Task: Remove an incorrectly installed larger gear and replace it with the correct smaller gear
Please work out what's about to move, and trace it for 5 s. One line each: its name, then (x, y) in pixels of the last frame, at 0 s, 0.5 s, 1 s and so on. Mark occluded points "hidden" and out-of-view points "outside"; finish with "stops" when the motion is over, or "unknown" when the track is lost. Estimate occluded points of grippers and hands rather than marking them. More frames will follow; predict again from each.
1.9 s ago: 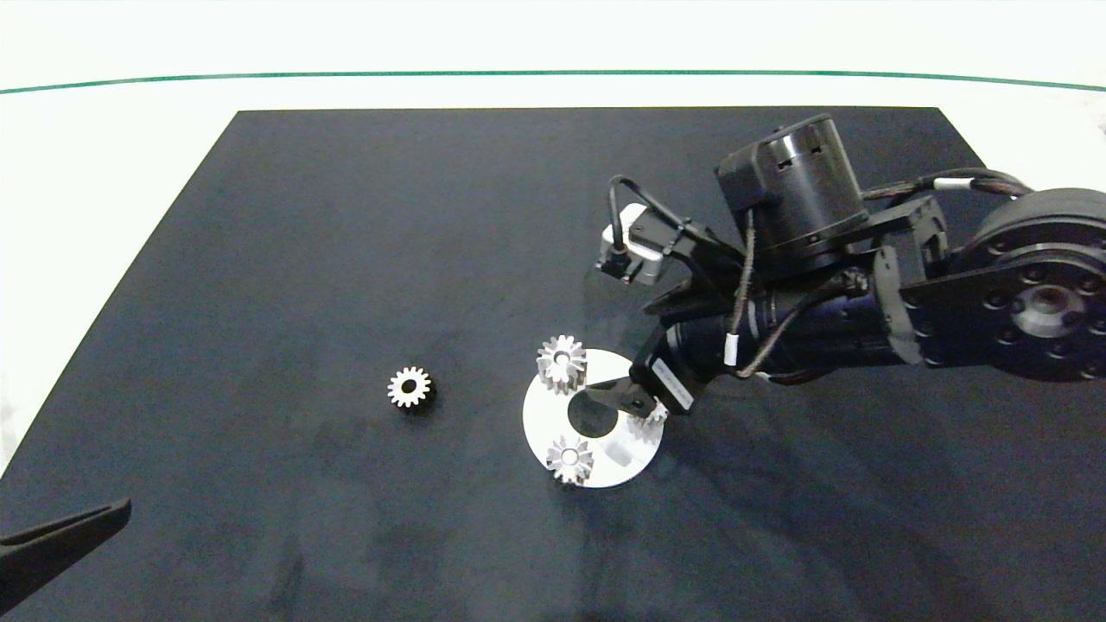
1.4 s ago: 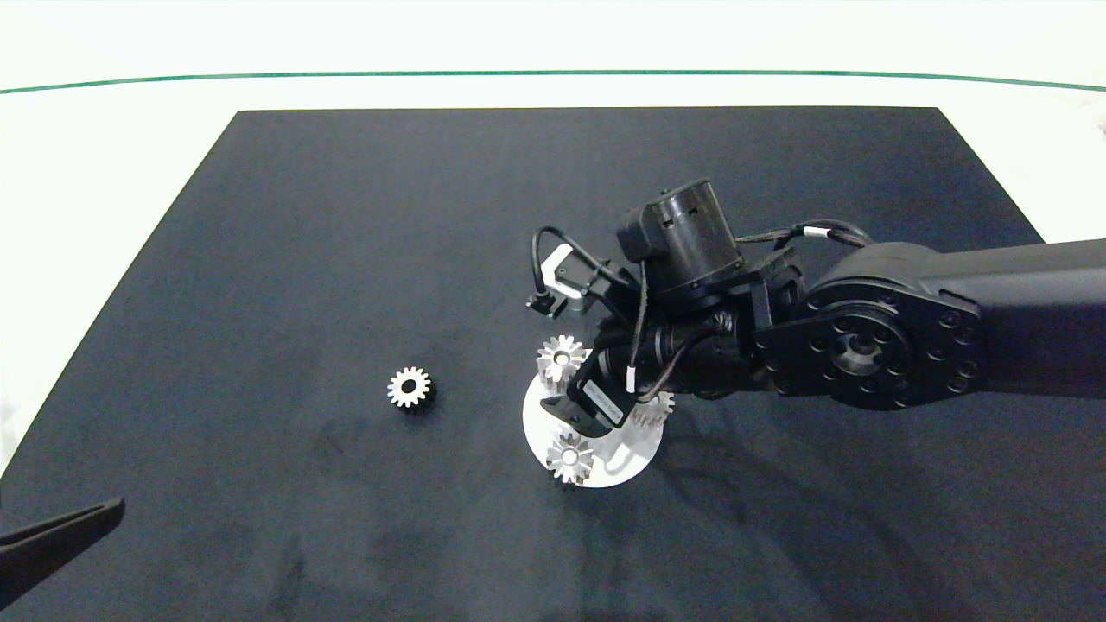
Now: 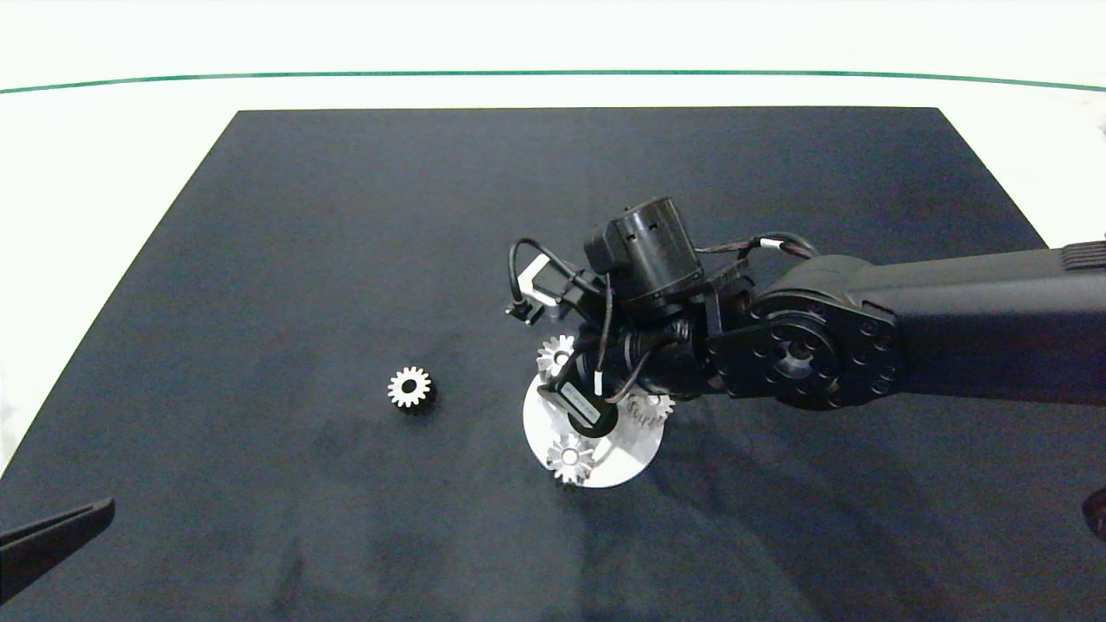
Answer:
larger silver gear: (562, 365) (562, 365) (562, 365) (562, 365) (557, 360) (561, 347) (626, 325) (741, 299) (772, 320) (772, 337) (774, 339)
robot's left gripper: outside outside outside outside outside outside outside outside outside outside (16, 488)
robot's right gripper: (566, 359) (567, 359) (567, 360) (568, 363) (558, 356) (561, 345) (625, 309) (748, 295) (779, 317) (783, 329) (808, 332)

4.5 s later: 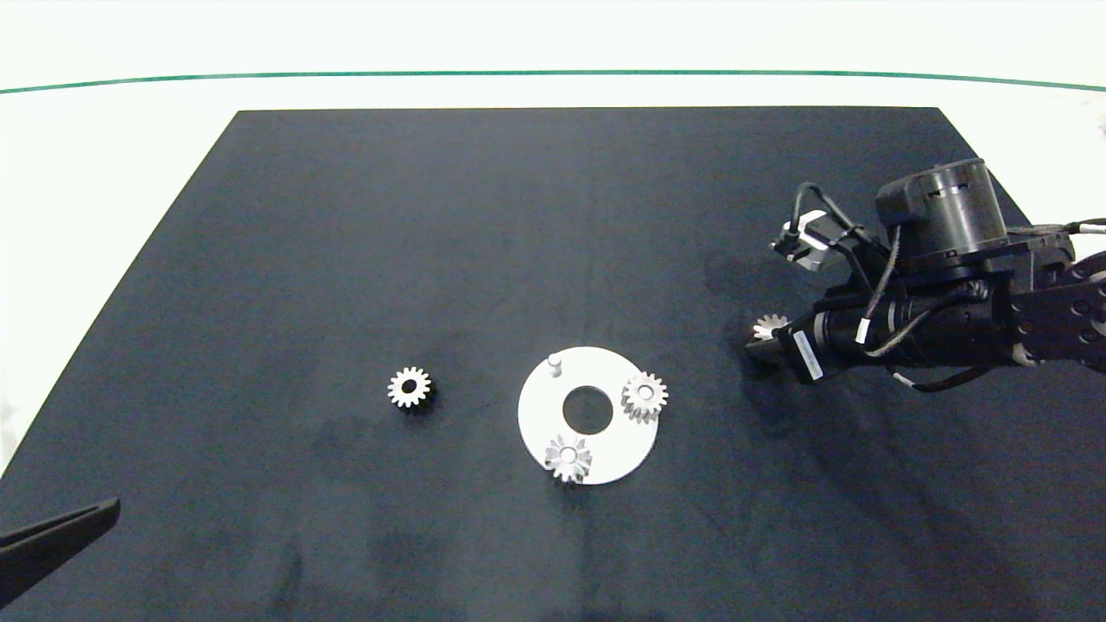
robot's left gripper: outside (20, 487) (119, 436) (227, 398) (292, 417) (347, 405) (403, 398) (422, 399) (427, 384) (415, 385) (408, 388)
robot's right gripper: (784, 330) (811, 329) (912, 307) (1025, 300) (1059, 298) (1078, 302) (1089, 304) (1093, 311) (1090, 329) (1101, 331) outside

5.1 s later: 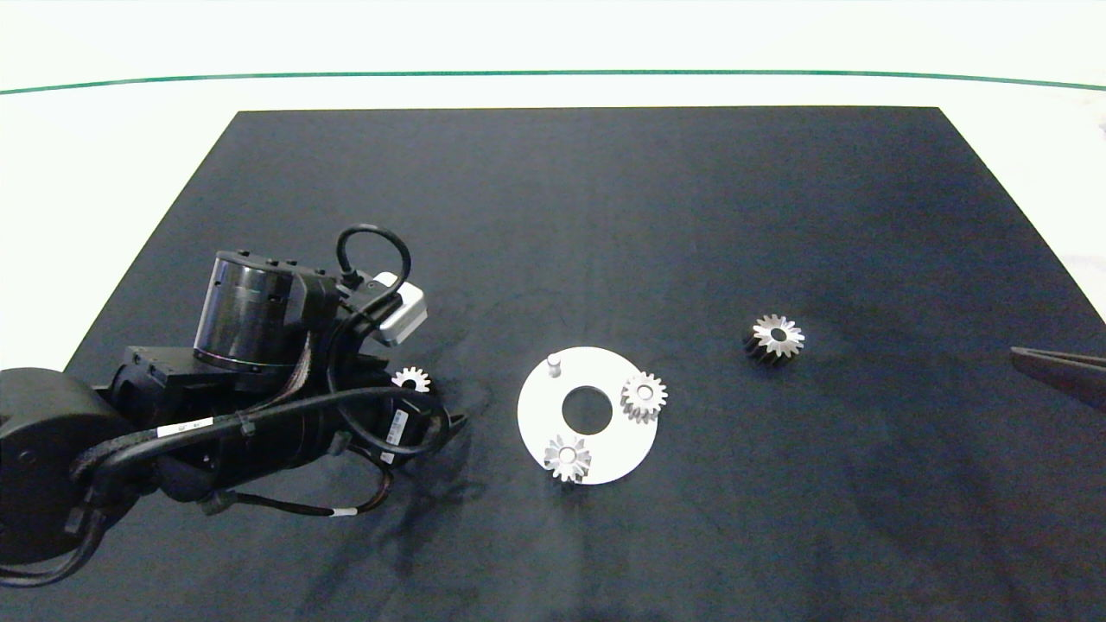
smaller silver gear: (411, 389) (411, 389) (411, 389) (411, 389) (411, 389) (413, 389) (416, 389) (427, 386) (461, 377) (513, 366) (562, 359)
robot's left gripper: (409, 389) (413, 390) (411, 387) (406, 388) (407, 389) (409, 389) (409, 390) (411, 382) (448, 378) (499, 359) (558, 351)

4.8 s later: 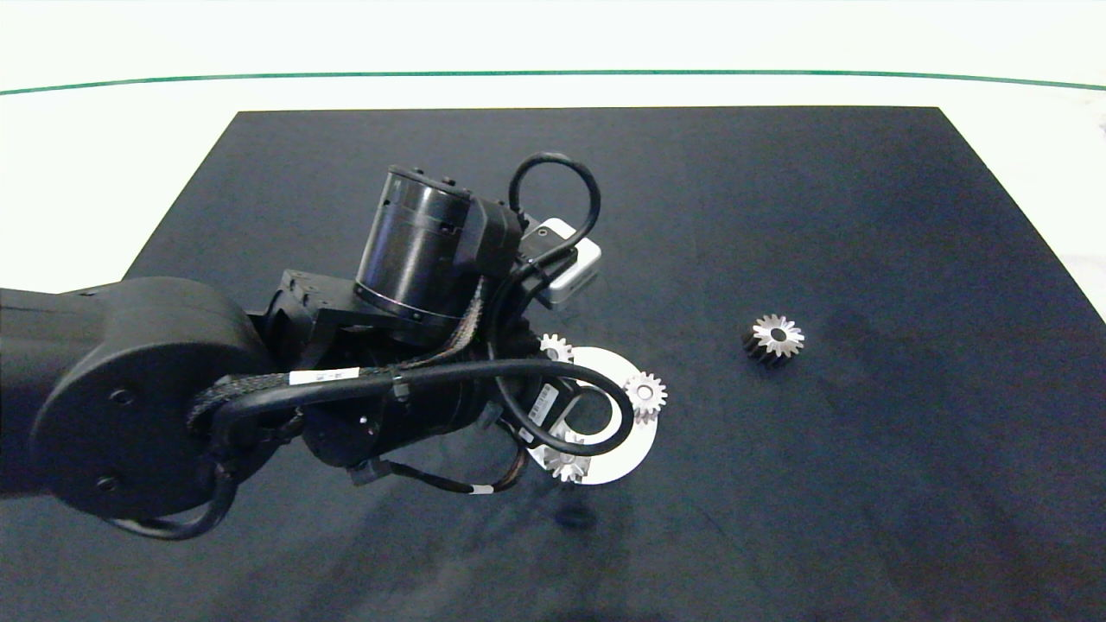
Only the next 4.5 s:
smaller silver gear: (551, 359) (579, 359) (571, 359) (561, 359) (556, 361) (555, 360) stops
robot's left gripper: (540, 355) (574, 351) (551, 342) (543, 345) (550, 353) (548, 353) (542, 345) (538, 352) stops

